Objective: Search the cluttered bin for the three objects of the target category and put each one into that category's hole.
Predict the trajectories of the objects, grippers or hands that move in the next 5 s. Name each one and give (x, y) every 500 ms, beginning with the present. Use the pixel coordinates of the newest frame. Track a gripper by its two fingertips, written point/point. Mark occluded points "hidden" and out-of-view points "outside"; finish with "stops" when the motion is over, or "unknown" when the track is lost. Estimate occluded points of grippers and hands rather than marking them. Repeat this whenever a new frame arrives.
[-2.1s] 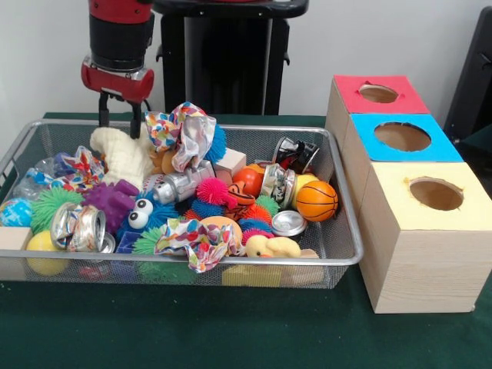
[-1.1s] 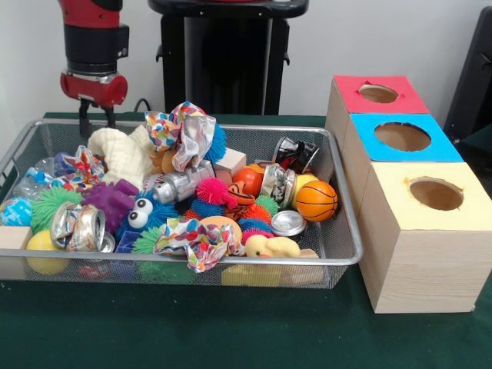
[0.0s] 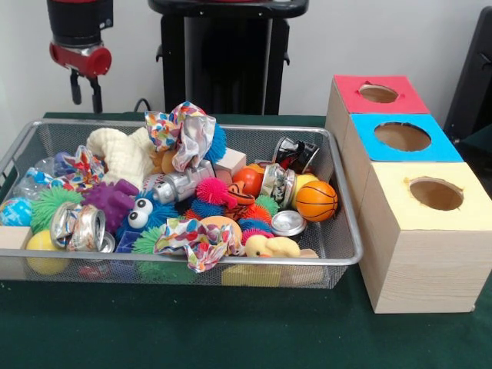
gripper: (92, 110)/(76, 104) (126, 118)/(110, 113) (130, 118)/(113, 112) (107, 109)/(91, 103) (88, 116)/(73, 108) (73, 139)/(58, 131) (71, 140)/(57, 132) (70, 115)/(55, 105) (52, 64)/(37, 52) (11, 80)/outside (32, 152)/(13, 140)

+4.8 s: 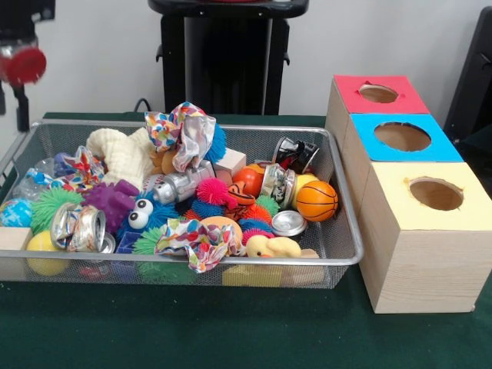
crushed clear plastic bottle with blue label: (40, 177) (40, 177) (40, 178) (39, 175) (32, 170) (40, 176) stops
small crumpled polka-dot paper: (78, 171) (78, 173) (79, 180) (78, 179) (68, 163) (75, 175) stops
dark blue rubber toy: (71, 163) (71, 163) (71, 163) hidden hidden (79, 161) stops
gripper: (15, 128)/outside (72, 173)/(52, 162) (93, 195)/(74, 185) (87, 200)/(69, 189) (64, 181)/(46, 170) (44, 157)/(26, 144) (43, 150)/(26, 138) (55, 166)/(39, 154) (71, 178)/(55, 166) (70, 178)/(54, 166) (63, 172)/(46, 160)

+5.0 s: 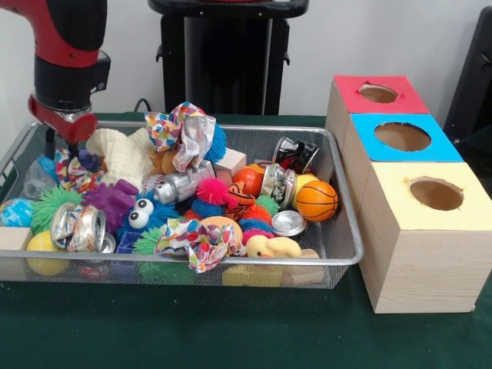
gripper: (63, 172)/(46, 160) (41, 158)/(24, 144) (35, 149)/(20, 135) (61, 162)/(47, 147) (71, 171)/(61, 155) (82, 165)/(78, 148) (87, 156)/(85, 138) (107, 143)/(104, 125) (111, 132)/(108, 115) (45, 152)/(45, 136) (25, 159)/(24, 143)

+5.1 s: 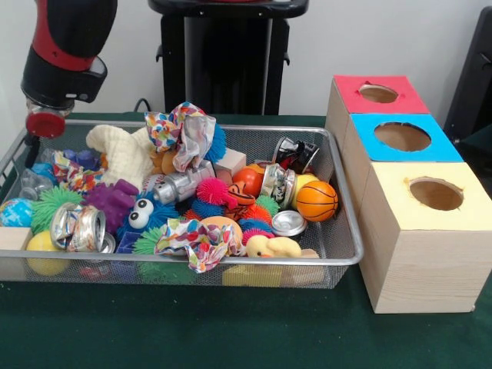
crushed clear plastic bottle with blue label: (39, 176) (41, 175) (41, 175) (41, 175) (43, 174) (49, 173) (51, 174) (51, 173) (55, 171) (67, 167) hidden
small crumpled polka-dot paper: (76, 173) (76, 173) (76, 173) (76, 173) (76, 172) (78, 167) (79, 165) (79, 165) (79, 165) (81, 165) (86, 165)
dark blue rubber toy: (81, 161) (81, 161) (81, 161) (81, 161) (82, 161) (87, 161) (89, 161) (89, 161) (90, 161) (93, 161) hidden
gripper: (25, 159)/(24, 143) (32, 161)/(31, 144) (32, 163)/(31, 146) (31, 164)/(31, 148) (31, 167)/(32, 150) (38, 186)/(43, 172) (38, 189)/(44, 174) (39, 188)/(44, 173) (39, 188)/(43, 172) (54, 185)/(59, 168) (82, 177)/(84, 160)

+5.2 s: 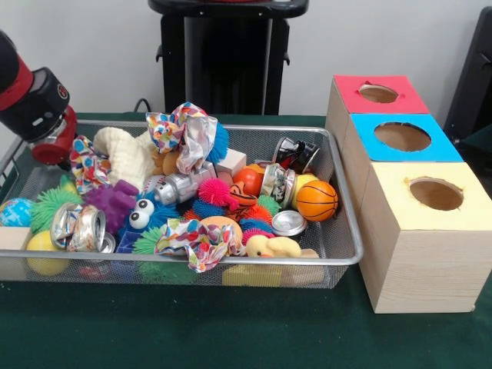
crushed clear plastic bottle with blue label: hidden hidden hidden hidden (117, 169) (126, 153) (117, 152) (104, 161) (102, 164) (104, 165) (108, 163)
small crumpled polka-dot paper: (89, 165) (90, 165) (91, 165) (91, 165) (112, 167) (133, 170) (126, 161) (111, 159) (106, 161) stops
cream knitted cloth: (127, 156) (127, 156) (127, 156) (127, 156) (143, 158) (164, 157) (162, 153) (154, 154) stops
large crumpled polka-dot paper: (184, 135) (184, 135) (184, 135) (184, 135) (192, 137) (210, 139) (217, 139) stops
gripper: (86, 178)/(87, 161) (86, 182)/(89, 166) (88, 182)/(88, 179) (89, 181)/(89, 181) (108, 176)/(108, 176) (145, 160)/(145, 160) (132, 121)/(132, 121) (117, 98)/(117, 98) (110, 104)/(110, 104) (87, 148)/(87, 148) (93, 161)/(88, 146)

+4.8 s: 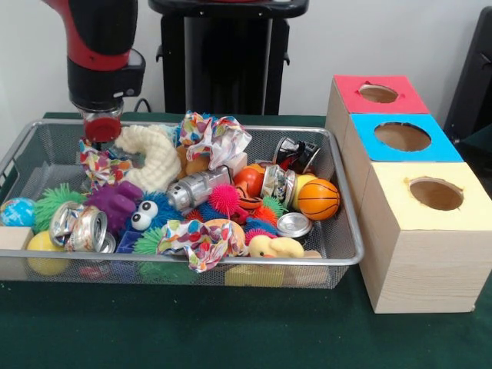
crushed clear plastic bottle with blue label: (106, 165) (111, 161) (123, 158) (131, 154) (130, 156) (134, 162) (137, 162) (137, 150) (141, 139) (150, 132) (158, 128)
small crumpled polka-dot paper: (104, 165) (104, 161) (109, 159) (111, 160) (108, 162) (110, 164) (110, 163) (102, 167) (97, 170) (91, 173) (89, 174)
cream knitted cloth: (152, 157) (152, 157) (153, 157) (156, 155) (155, 156) (155, 159) (156, 160) (160, 158) (162, 157) stops
gripper: (91, 159)/(90, 157) (103, 158)/(99, 143) (116, 160)/(113, 145) (127, 147)/(124, 133) (133, 136)/(131, 124) (131, 158)/(130, 147) (146, 161)/(143, 151) (154, 153)/(150, 145) (159, 137)/(155, 132) (168, 138)/(161, 134) (175, 138)/(164, 133)

